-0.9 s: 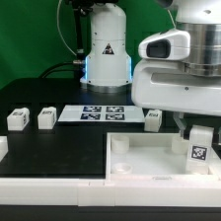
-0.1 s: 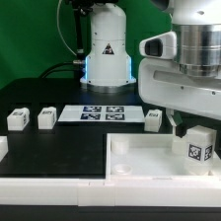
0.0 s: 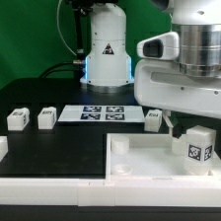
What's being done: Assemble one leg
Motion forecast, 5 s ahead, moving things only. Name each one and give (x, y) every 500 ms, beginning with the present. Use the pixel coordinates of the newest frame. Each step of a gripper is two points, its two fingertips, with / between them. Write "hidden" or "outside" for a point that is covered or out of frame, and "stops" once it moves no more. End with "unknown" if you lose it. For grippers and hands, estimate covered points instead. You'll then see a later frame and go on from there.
white table leg with tags: (200, 150) (200, 150) (200, 150) (201, 150) (201, 150) (195, 149) (190, 149) (186, 149) (184, 150) stops
white square tabletop: (157, 161) (157, 161) (157, 161) (157, 161) (157, 161) (153, 158) (150, 157) (148, 158) stops
gripper: (183, 137)/(219, 146) (178, 142)/outside (182, 148)/(214, 136) (189, 146)/(209, 138) (191, 144)/(207, 140) (189, 140)/(210, 143) (176, 138)/(195, 145) (164, 136)/(204, 149) (162, 142)/(205, 144) (167, 148)/(198, 141) (170, 150)/(193, 140)

